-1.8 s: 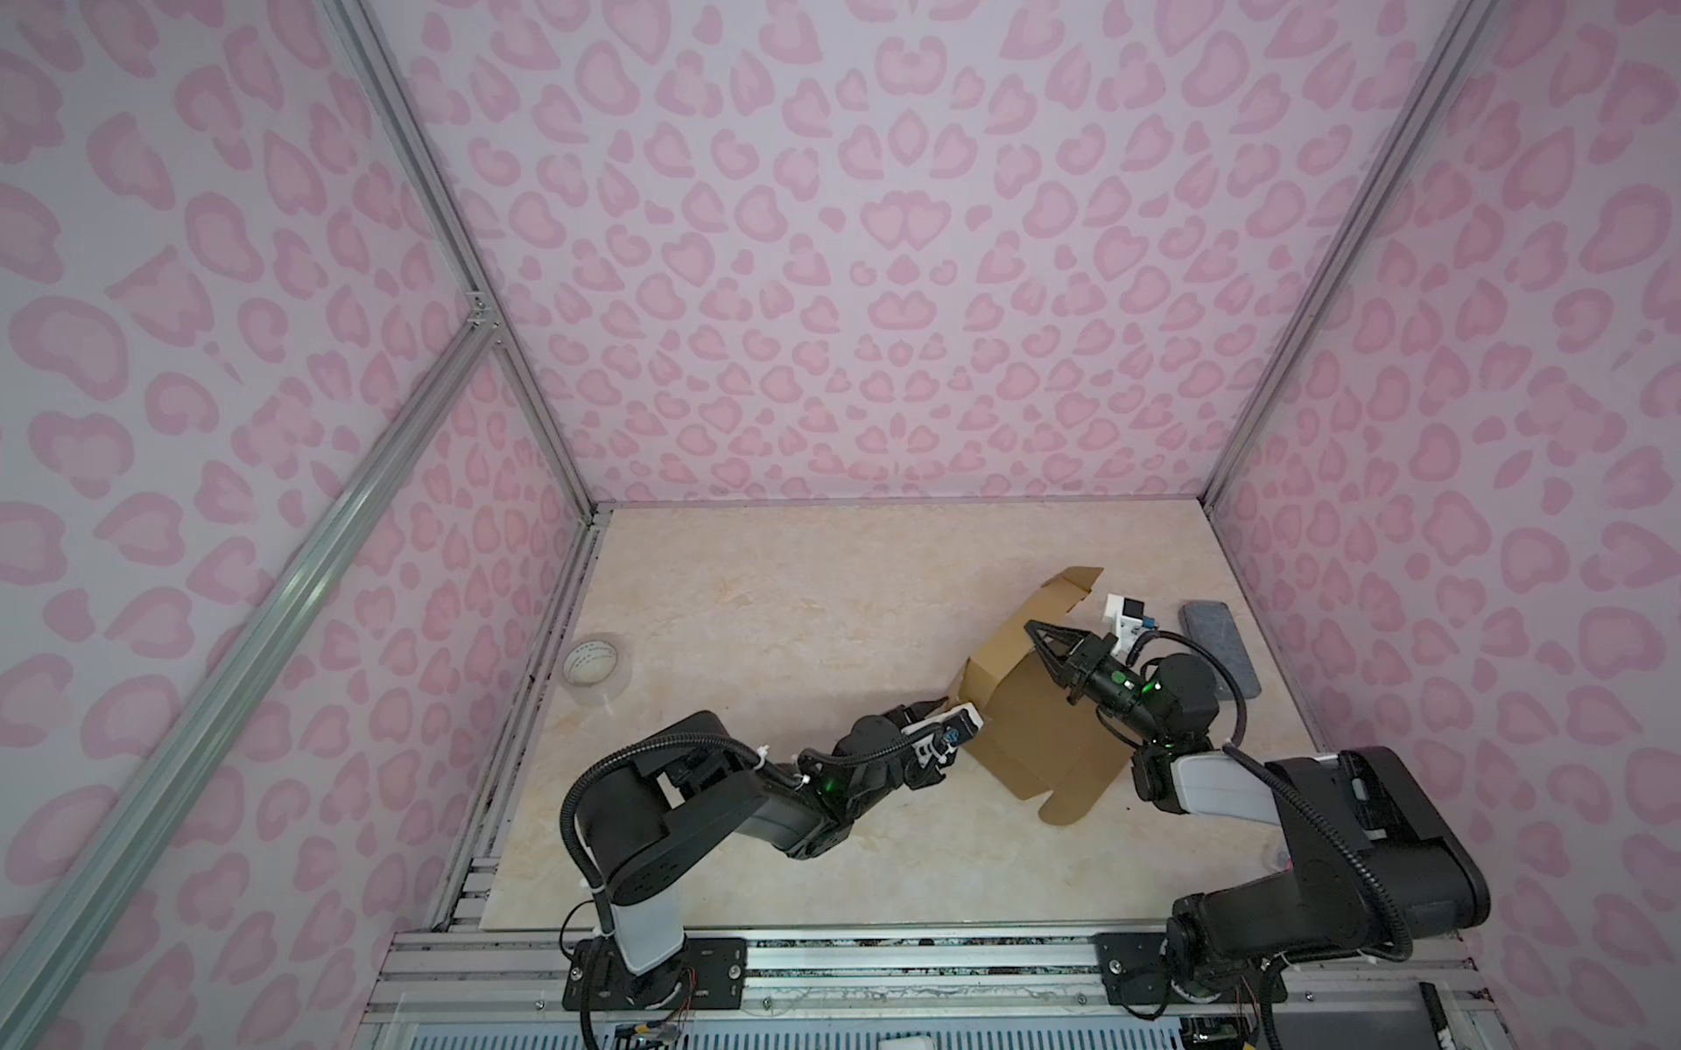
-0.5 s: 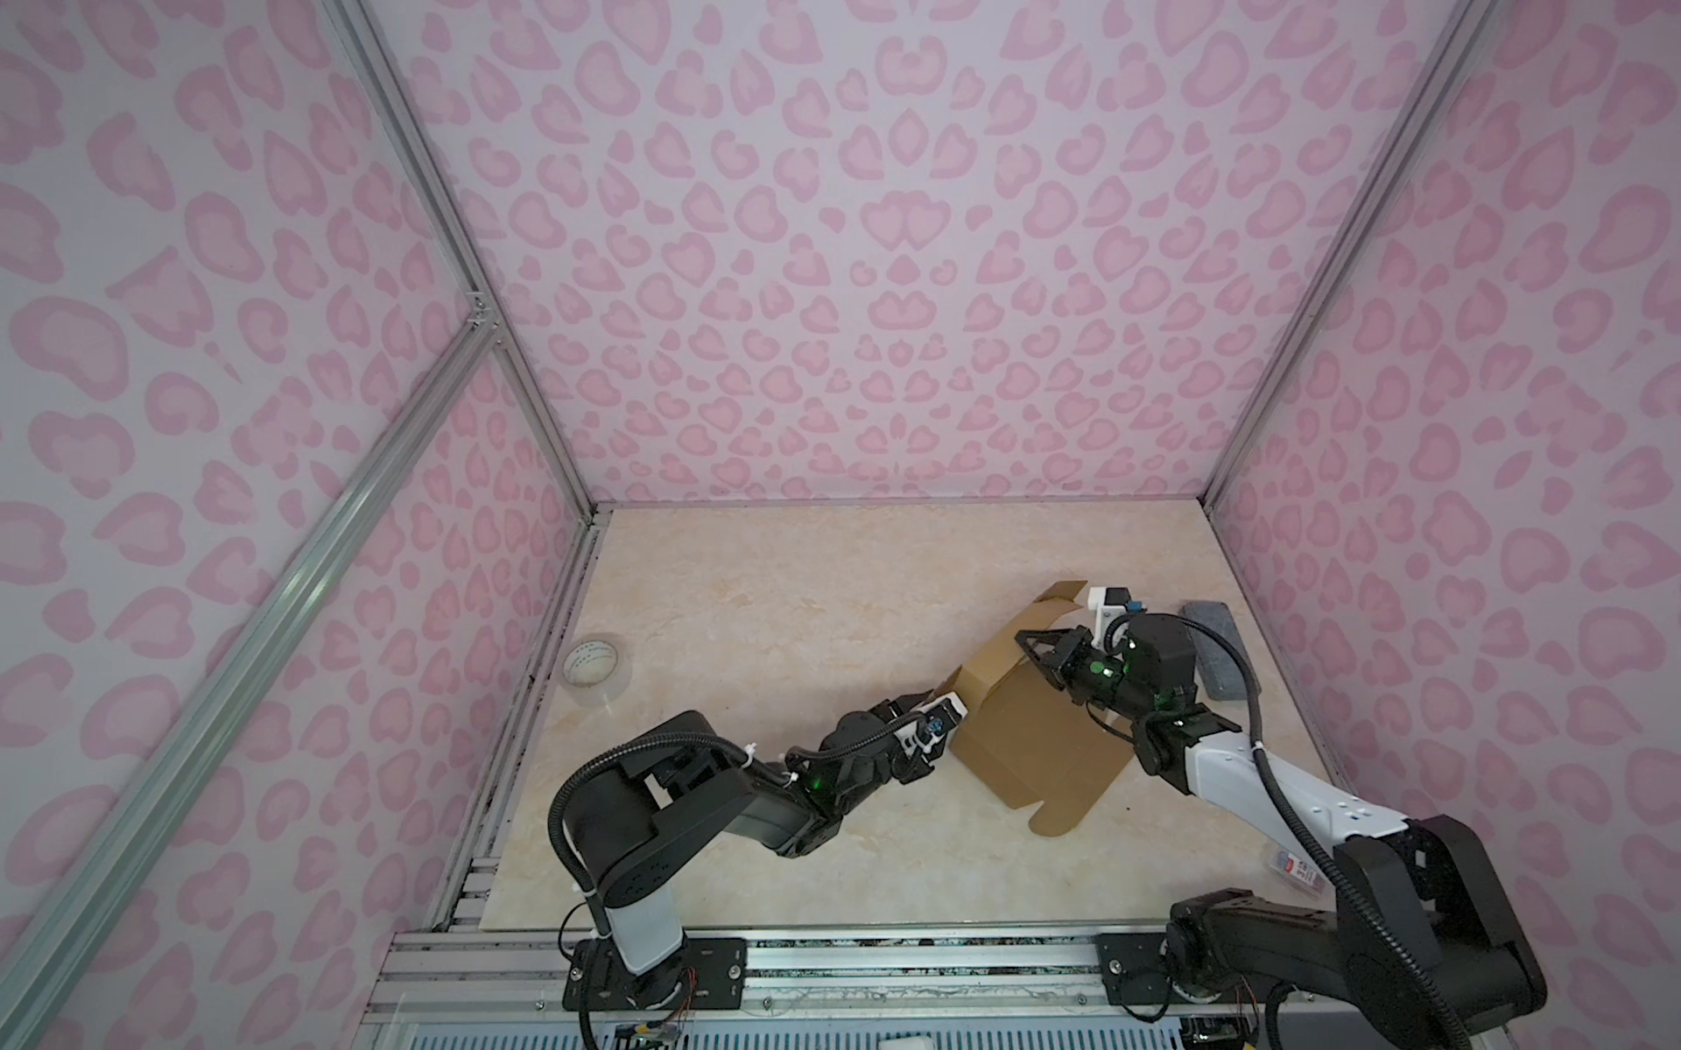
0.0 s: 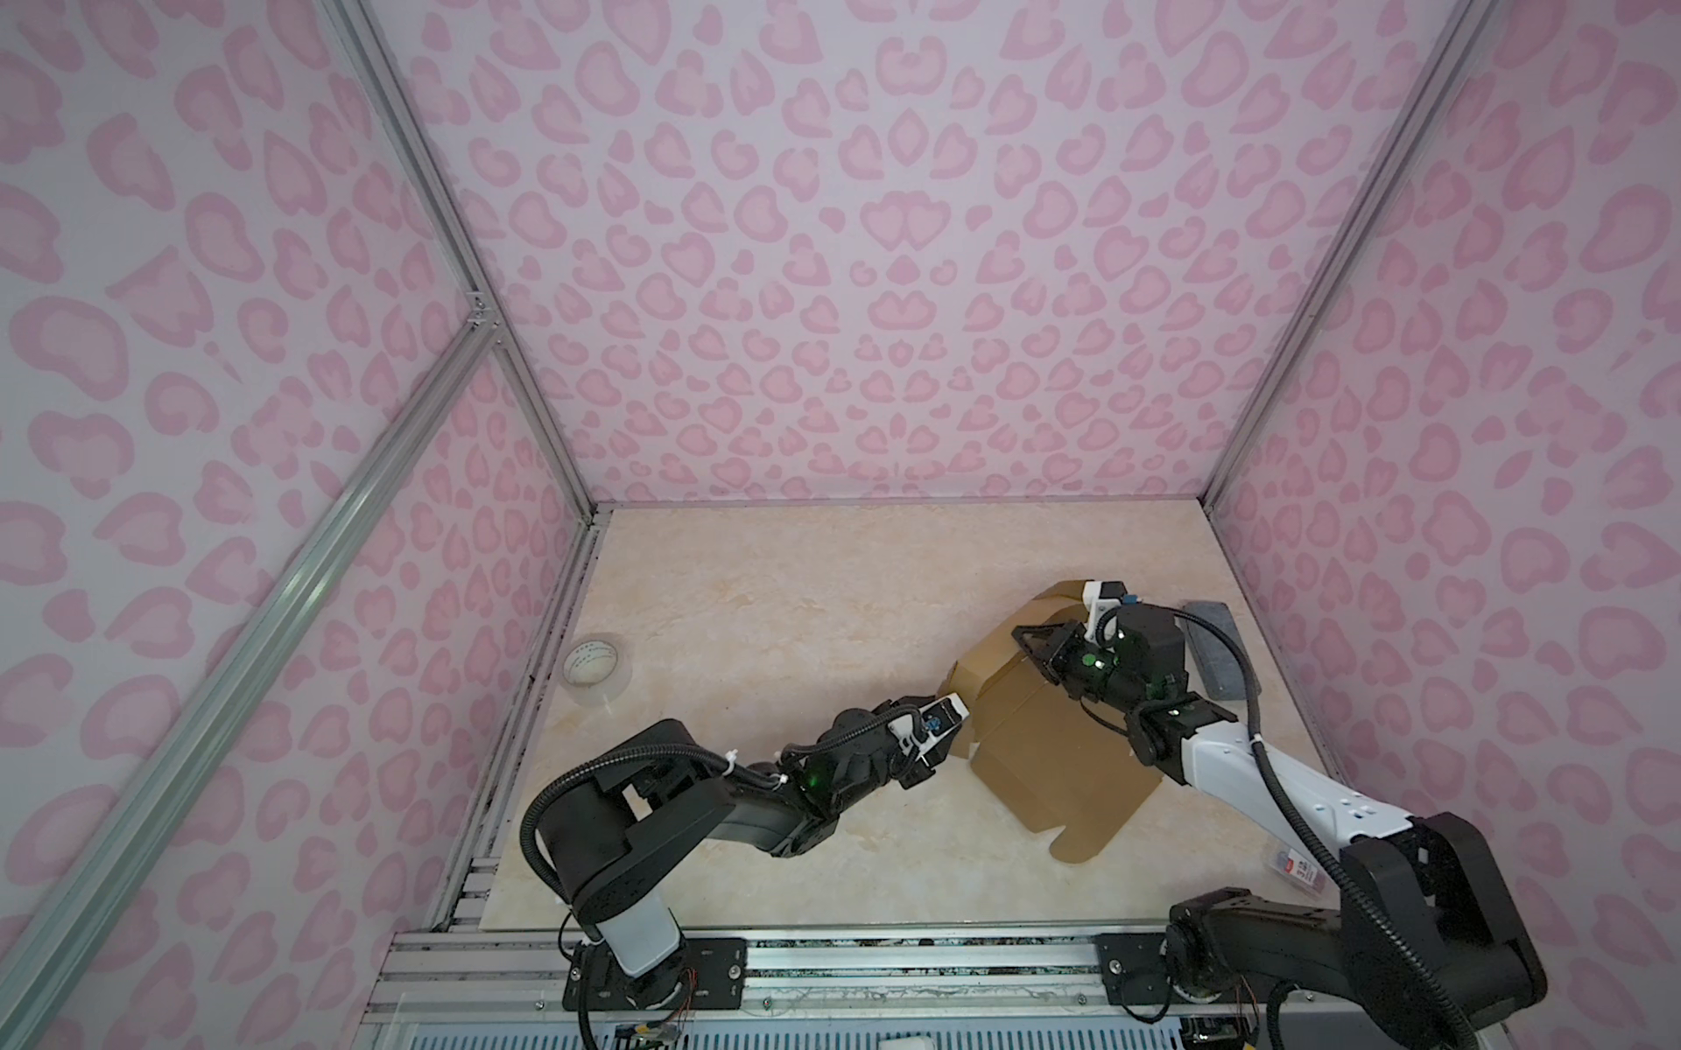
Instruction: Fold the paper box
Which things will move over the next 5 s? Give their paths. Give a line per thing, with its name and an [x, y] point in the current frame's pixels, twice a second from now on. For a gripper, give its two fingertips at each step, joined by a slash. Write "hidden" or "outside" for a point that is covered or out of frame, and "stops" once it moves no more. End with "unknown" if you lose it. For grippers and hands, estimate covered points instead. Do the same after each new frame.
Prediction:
brown cardboard box: [1051, 717] [1056, 717] [1059, 719] [1055, 729] [1043, 742] [1031, 752] [1026, 752] [1023, 750] [1020, 749] [1015, 744] [1009, 738]
robot's left gripper: [942, 698]/[960, 727] [950, 694]/[968, 722] [958, 682]/[979, 708] [961, 680]/[983, 703] [962, 679]/[985, 700] [966, 682]/[981, 694] [972, 681]/[985, 692] [978, 676]/[990, 686] [987, 670]/[995, 677] stops
robot's right gripper: [1014, 631]/[1014, 632] [1010, 632]/[1011, 632] [1020, 632]/[1020, 632] [1028, 647]/[1028, 647] [1038, 660]/[1038, 660] [1048, 668]/[1048, 669] stops

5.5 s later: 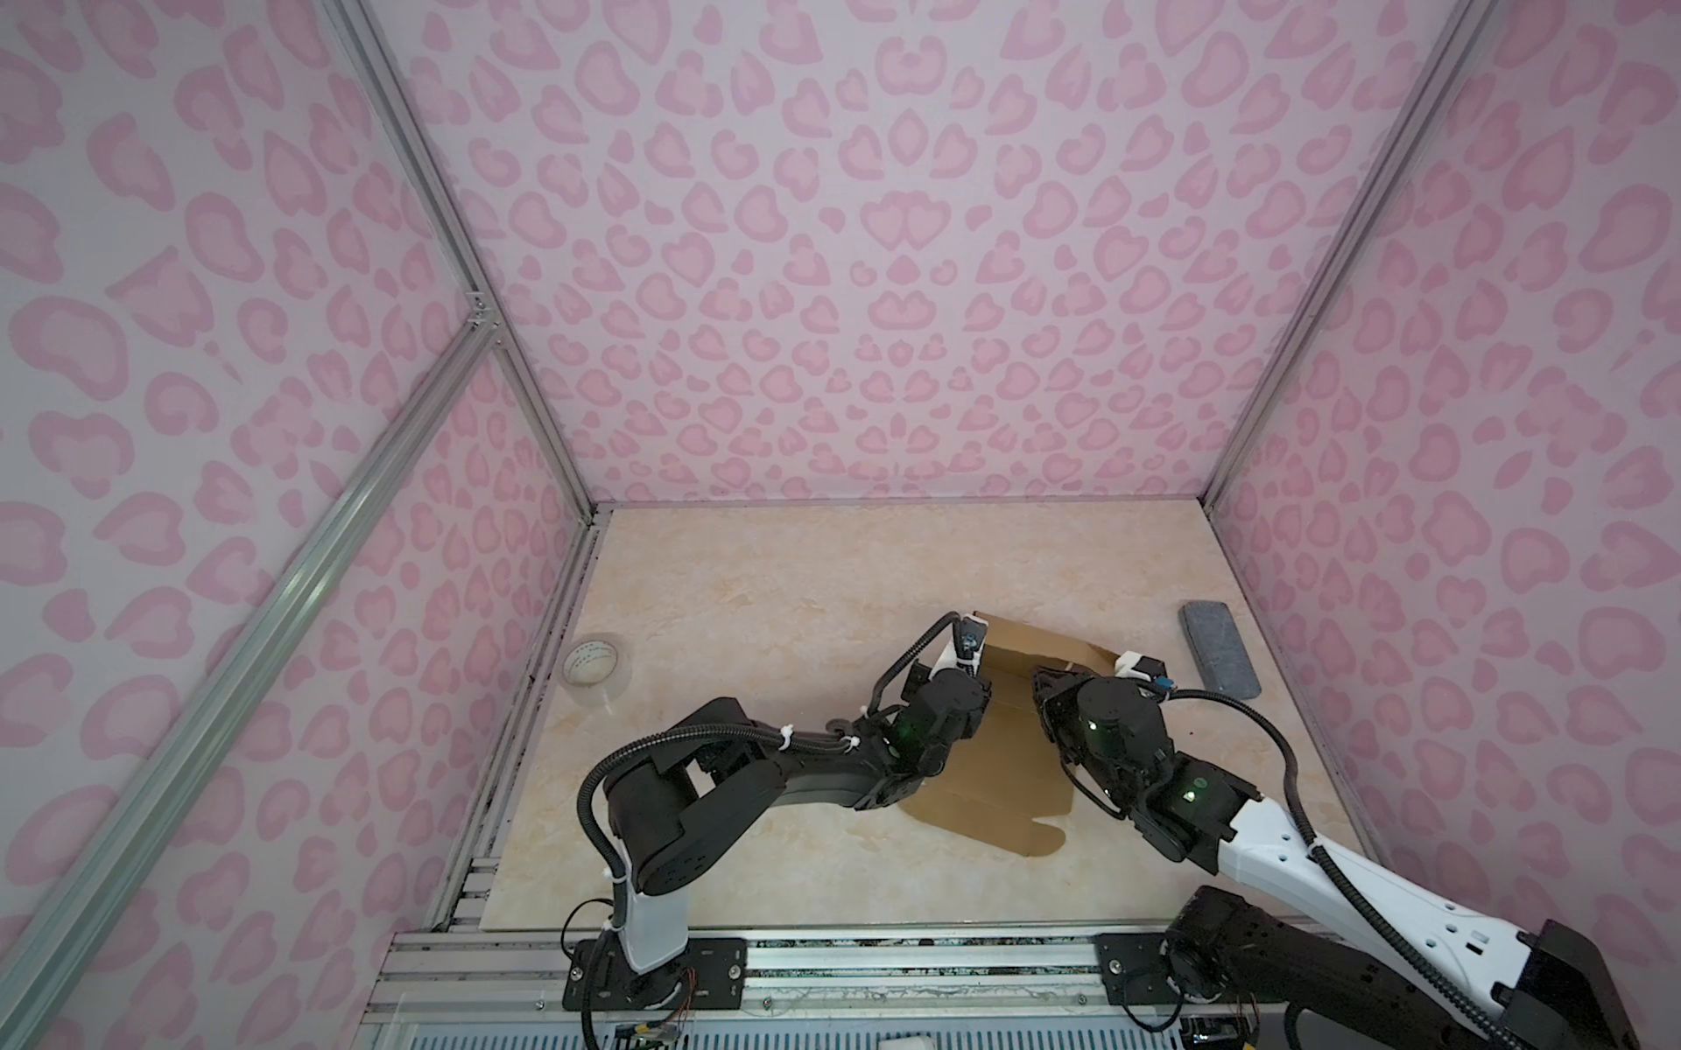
brown cardboard box: [1003, 732] [989, 731] [966, 734] [961, 735] stops
robot's left gripper: [963, 650]/[966, 651] [935, 647]/[937, 648] [912, 655]/[914, 656] [912, 656]/[914, 657] [912, 657]/[914, 658] [907, 659]/[910, 660] [898, 658]/[900, 658] stops
robot's right gripper: [1035, 668]/[1038, 678] [1065, 630]/[1073, 650] [1033, 622]/[1043, 635] [1021, 649]/[1031, 662] [1017, 644]/[1021, 649] [1018, 645]/[1019, 648] [1052, 646]/[1062, 661] [1020, 700]/[1033, 713] [1019, 715]/[1034, 728] [1027, 700]/[1044, 715] [1017, 696]/[1033, 710]

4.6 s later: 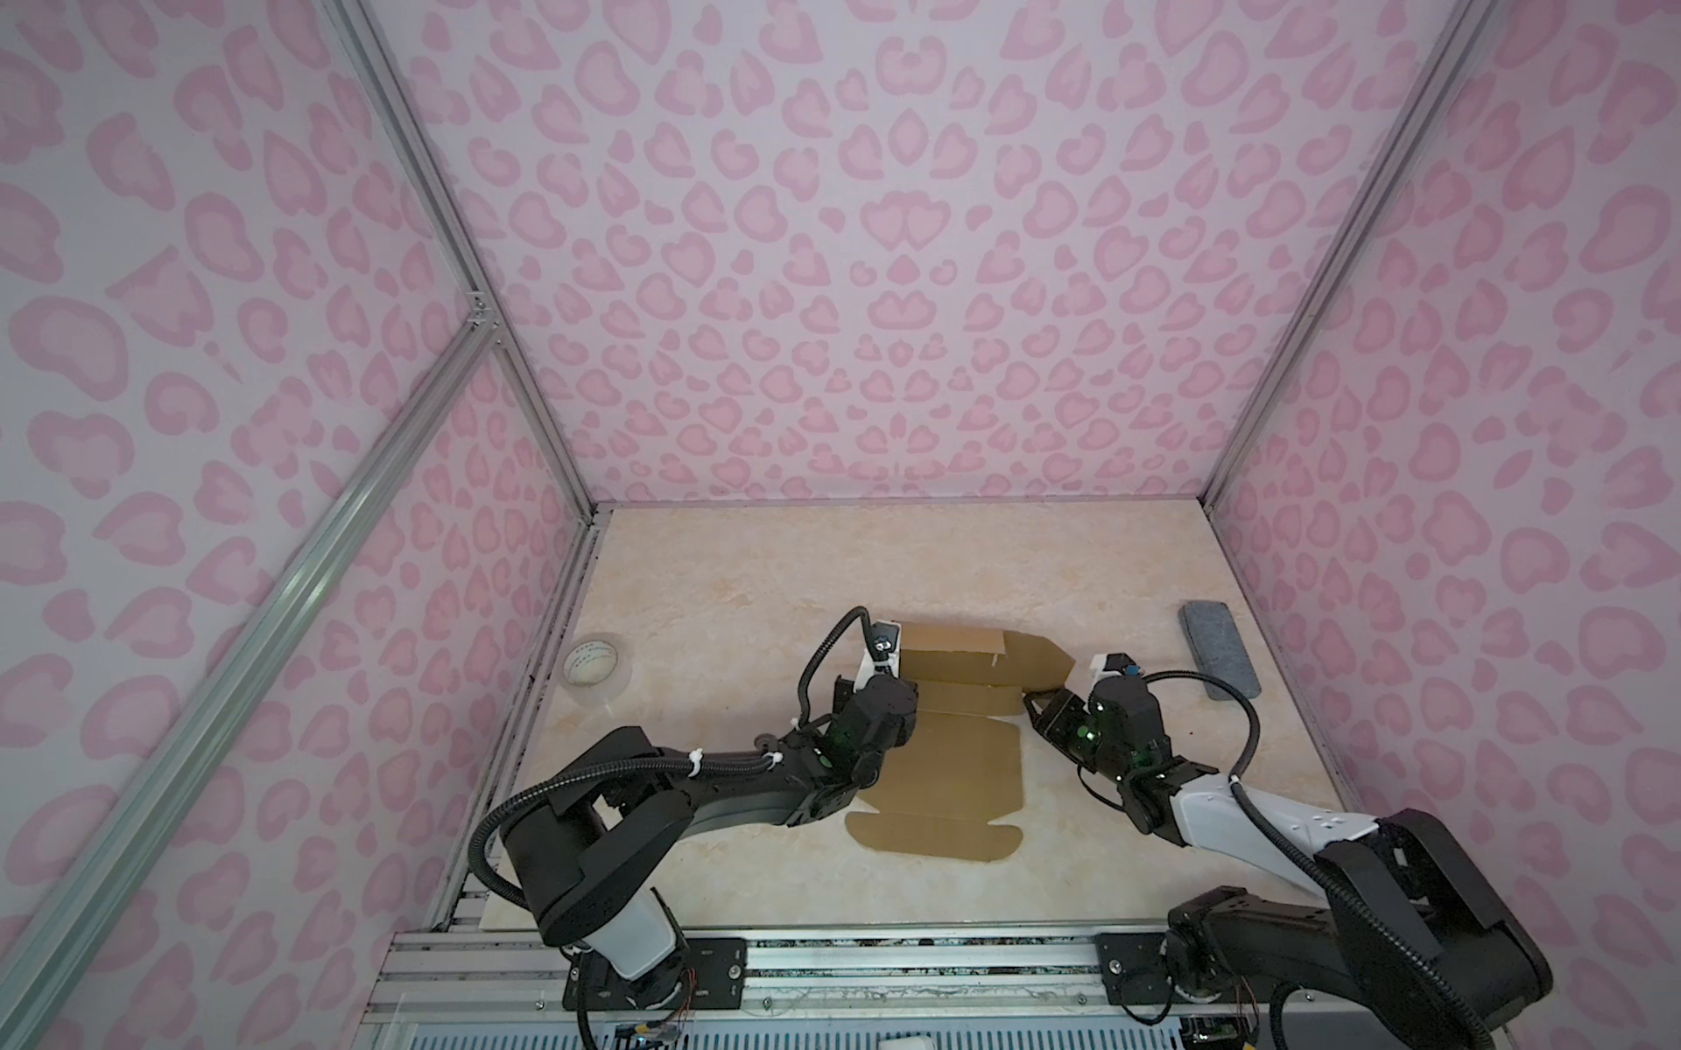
robot's left gripper: [889, 663]/[891, 663] [889, 663]/[892, 664] [889, 663]/[892, 664] [889, 664]/[891, 664] [888, 663]/[891, 663] [886, 661]/[888, 662] [885, 664]/[888, 664] [884, 668]/[887, 668] [884, 667]/[887, 668] [886, 656]/[889, 657] [862, 635]/[865, 635]
robot's right gripper: [1027, 698]/[1043, 712] [1015, 696]/[1031, 710] [1004, 686]/[1017, 697] [984, 687]/[996, 696] [972, 691]/[984, 699] [1008, 663]/[1022, 669] [1081, 639]/[1097, 651] [1044, 657]/[1057, 671] [1021, 696]/[1036, 708] [1028, 687]/[1045, 698] [1058, 684]/[1072, 694]

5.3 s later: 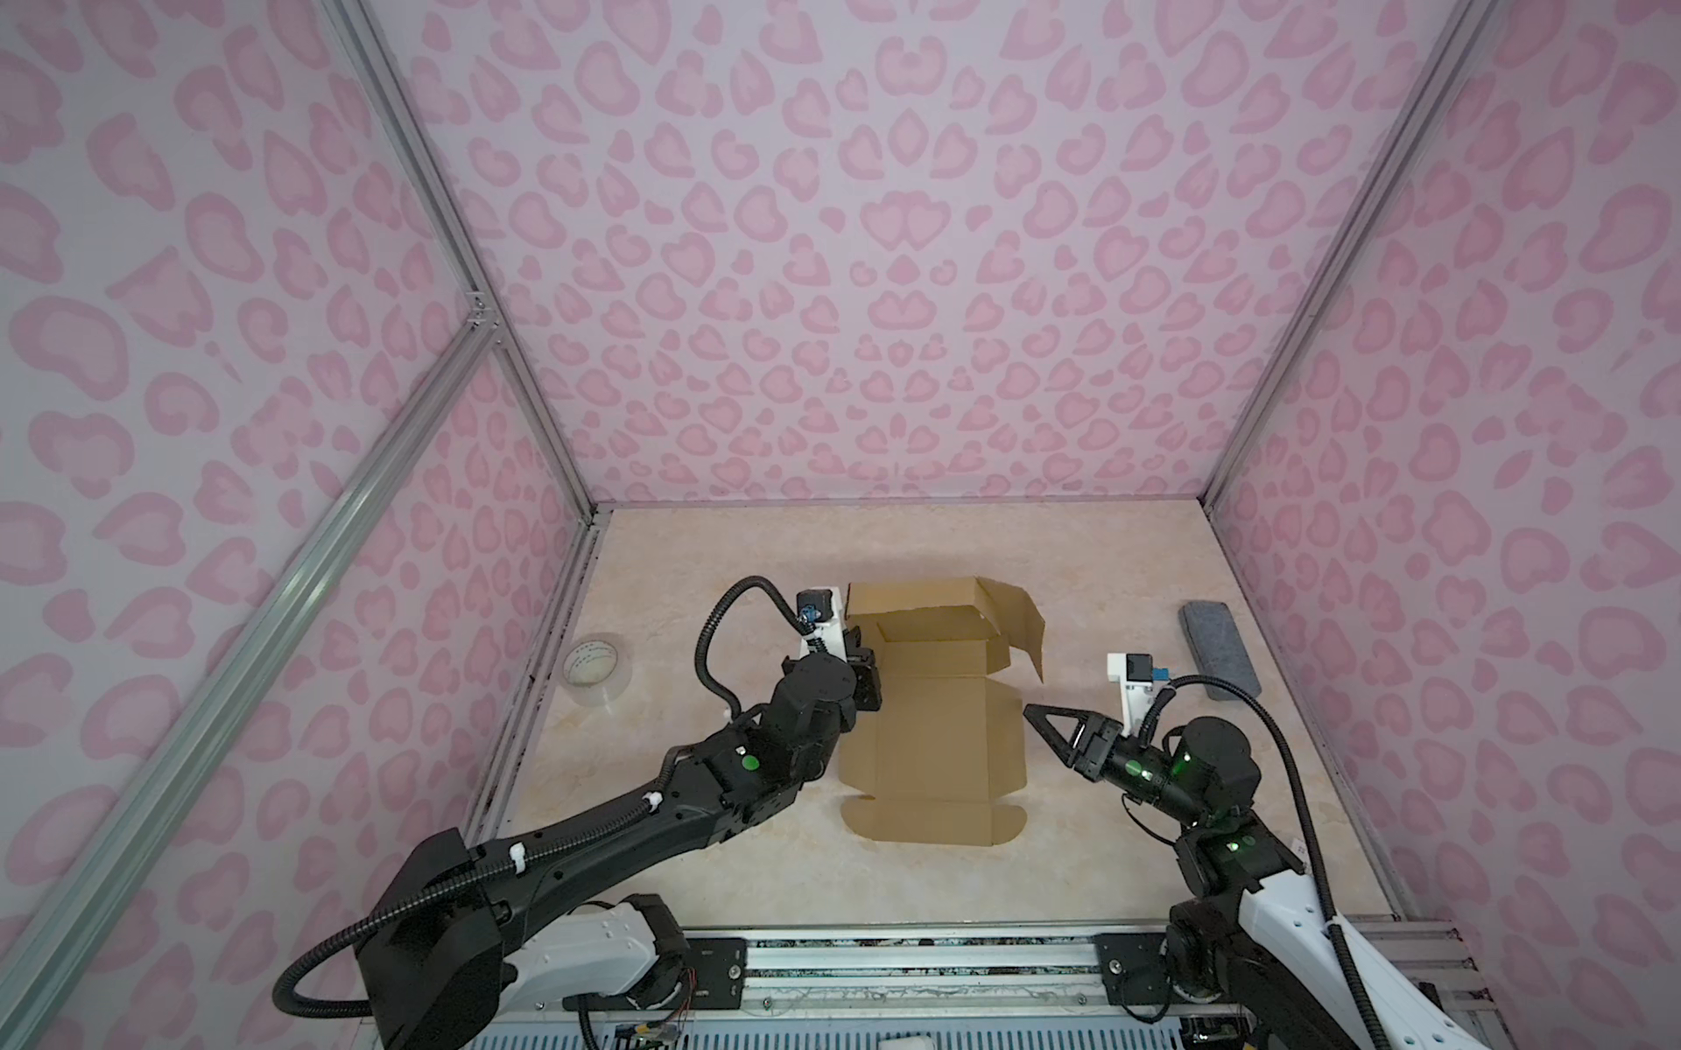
brown cardboard box: [935, 706] [932, 696] [931, 696] [929, 696] [925, 696] [920, 696] [917, 694] [921, 702] [927, 714] [925, 735] [925, 748]
robot's right gripper: [1027, 709]/[1034, 710] [1014, 726]/[1020, 725] [1023, 721]/[1033, 720] [1016, 724]/[1019, 724] [1011, 723]/[1011, 723] [1006, 719]/[1006, 719] [1002, 721]/[1002, 721] [1031, 700]/[1039, 701] [1067, 686]/[1083, 694] [1031, 677]/[1049, 678] [1003, 705]/[1022, 701]

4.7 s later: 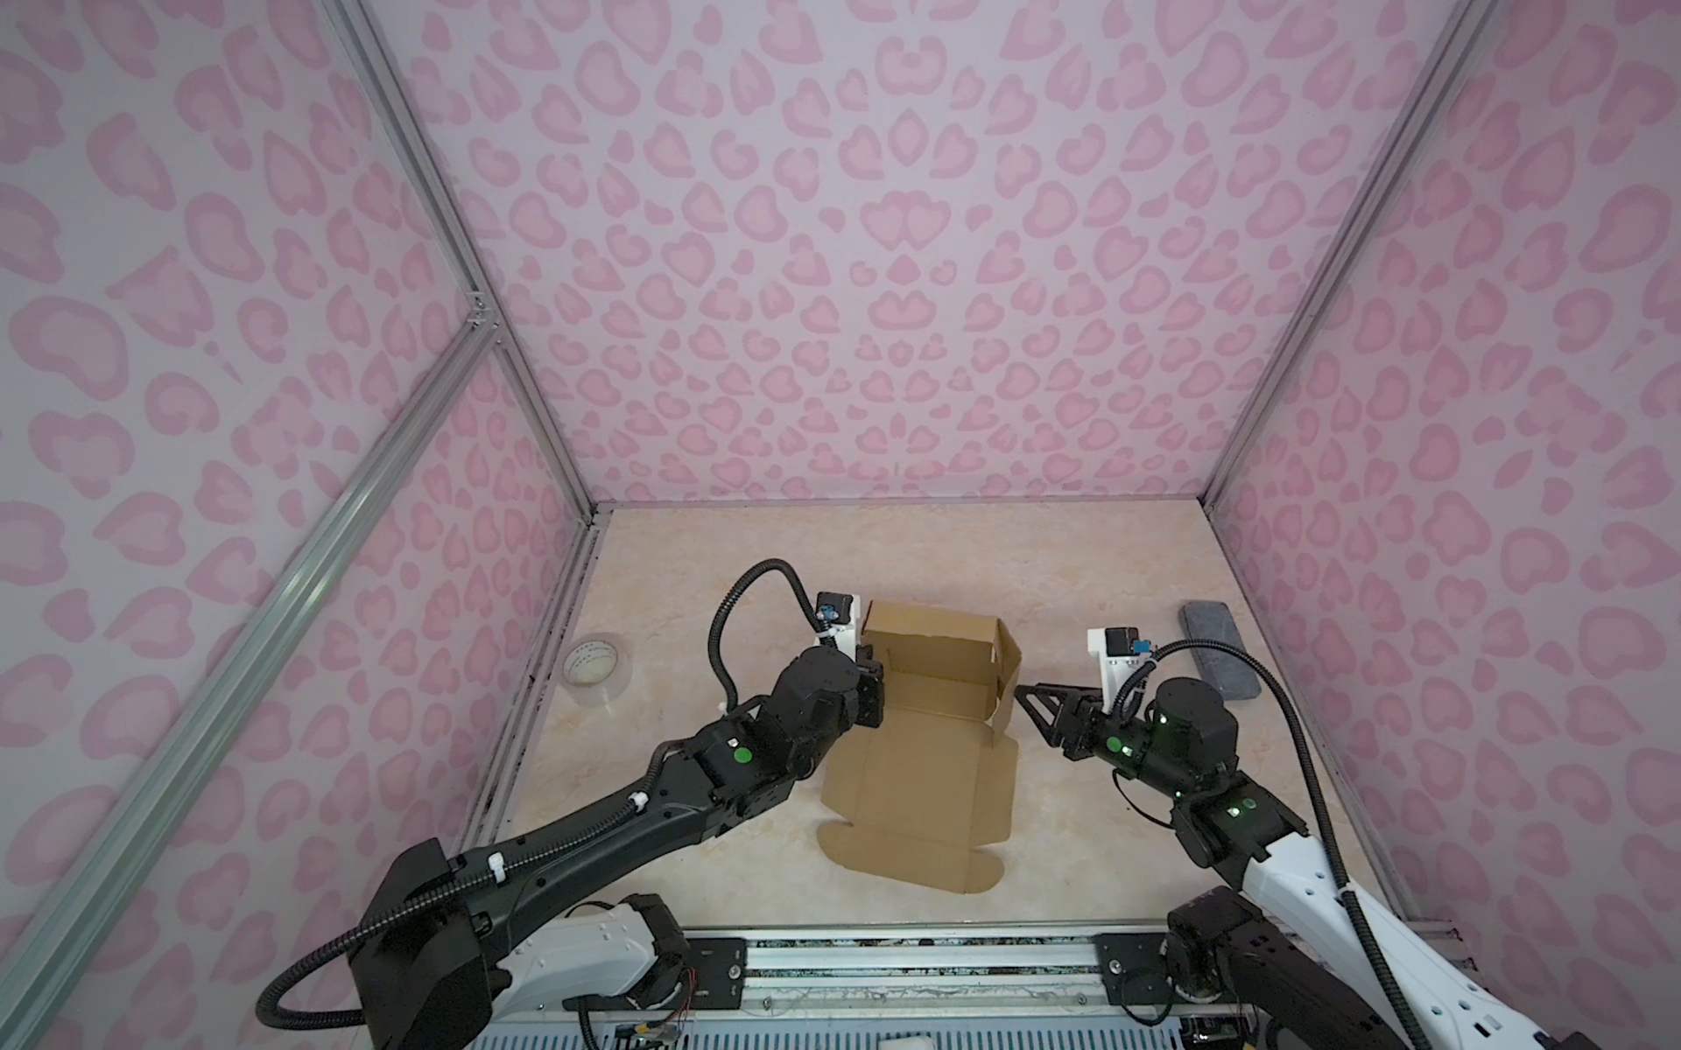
brown cardboard box: [925, 743] [925, 752] [928, 759] [935, 758] [942, 756] [950, 754] stops
robot's left gripper: [868, 648]/[871, 649] [872, 657]/[875, 658] [875, 675]/[878, 676] [882, 680]/[885, 681] stops
robot's right gripper: [1016, 691]/[1034, 689] [997, 706]/[1018, 702] [985, 700]/[1010, 694] [985, 704]/[1008, 697] [985, 698]/[1005, 692] [988, 692]/[1006, 687] [989, 686]/[1004, 682] [979, 685]/[1002, 678] [982, 690]/[1005, 682] [980, 681]/[1002, 674] [965, 684]/[988, 674]

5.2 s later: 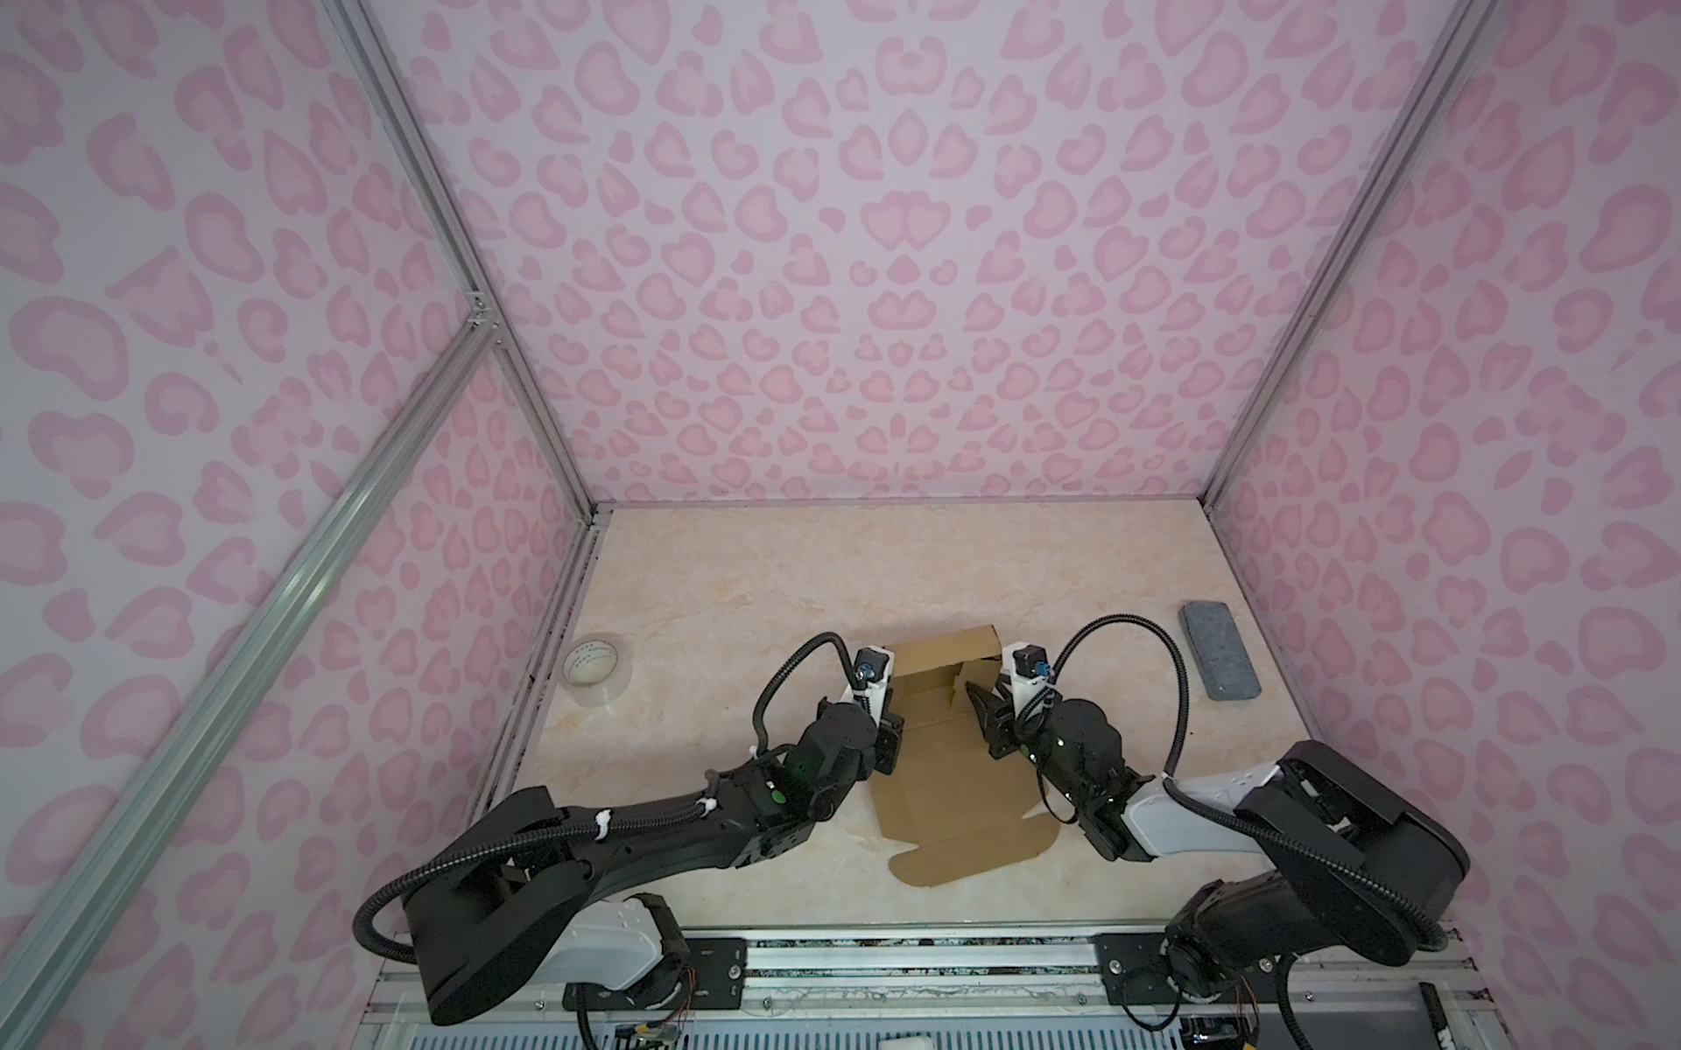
robot's right gripper: [967, 686]/[989, 677] [973, 672]/[988, 666] [979, 676]/[983, 674] [981, 666]/[981, 666] [979, 672]/[985, 671] [973, 664]/[986, 661] [963, 667]/[984, 659] [976, 657]/[977, 656] [985, 649]/[986, 649] [996, 653]/[996, 653] [998, 666]/[999, 666]

